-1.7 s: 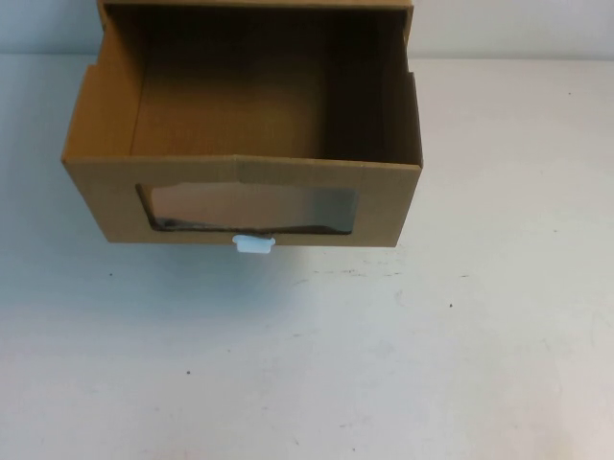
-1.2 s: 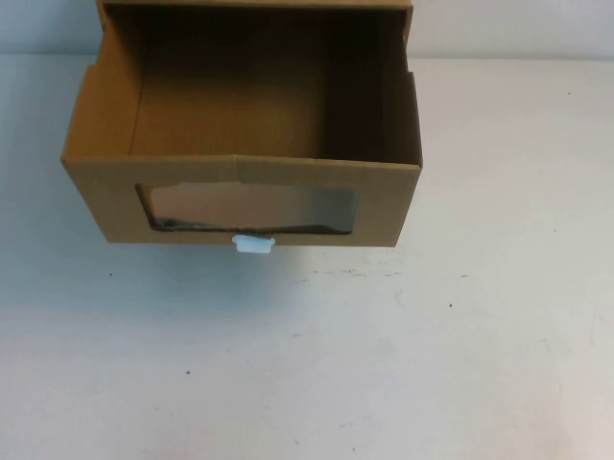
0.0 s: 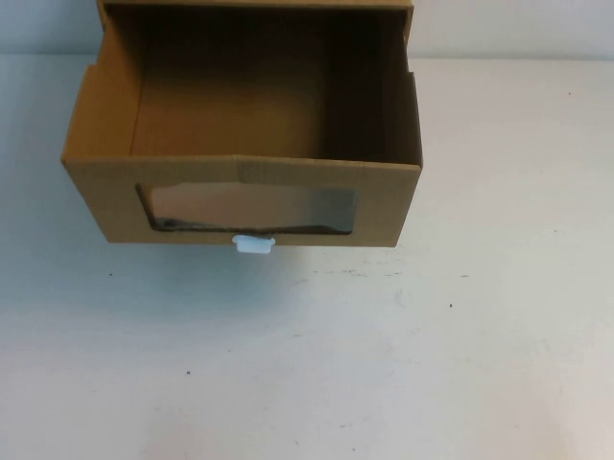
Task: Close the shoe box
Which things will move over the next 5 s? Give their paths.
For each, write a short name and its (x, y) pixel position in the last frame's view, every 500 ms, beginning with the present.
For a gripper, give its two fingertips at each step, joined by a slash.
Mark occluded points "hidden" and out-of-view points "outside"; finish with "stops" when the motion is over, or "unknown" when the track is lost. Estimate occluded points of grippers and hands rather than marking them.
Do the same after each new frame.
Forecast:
right gripper: outside outside outside outside outside outside outside outside (602, 326)/(602, 345) (406, 259)/(408, 279) (284, 207)/(284, 232)

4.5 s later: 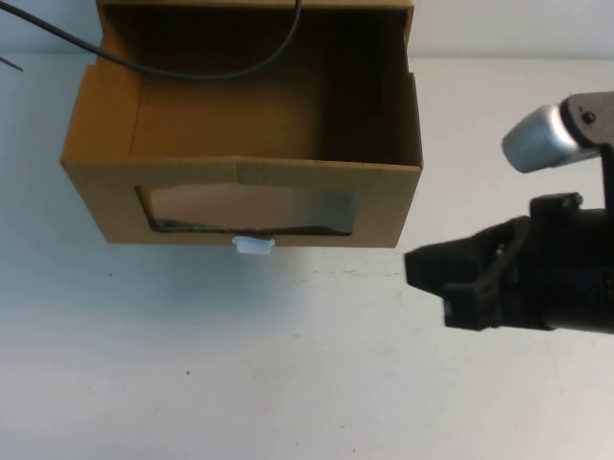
brown cardboard shoe box drawer: (246, 129) (246, 129) (246, 127) (248, 119) (250, 110) (249, 104) (252, 94) (257, 83) (259, 73) (256, 63) (256, 63)
right gripper: (406, 259)/(408, 279) (284, 207)/(284, 232) (231, 181)/(234, 202) (240, 150)/(243, 171) (264, 118)/(266, 140) (258, 123)/(261, 143) (263, 88)/(266, 108) (273, 42)/(275, 60) (266, 30)/(268, 48) (286, 2)/(287, 18) outside

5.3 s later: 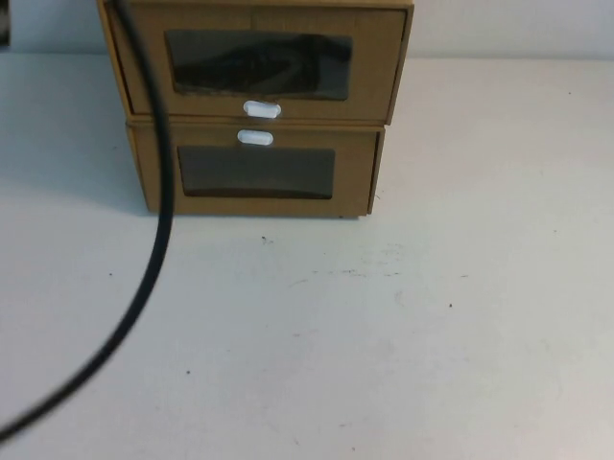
right gripper: outside outside (608, 377)/(597, 395) (605, 391)/(593, 408) outside outside outside outside outside outside outside

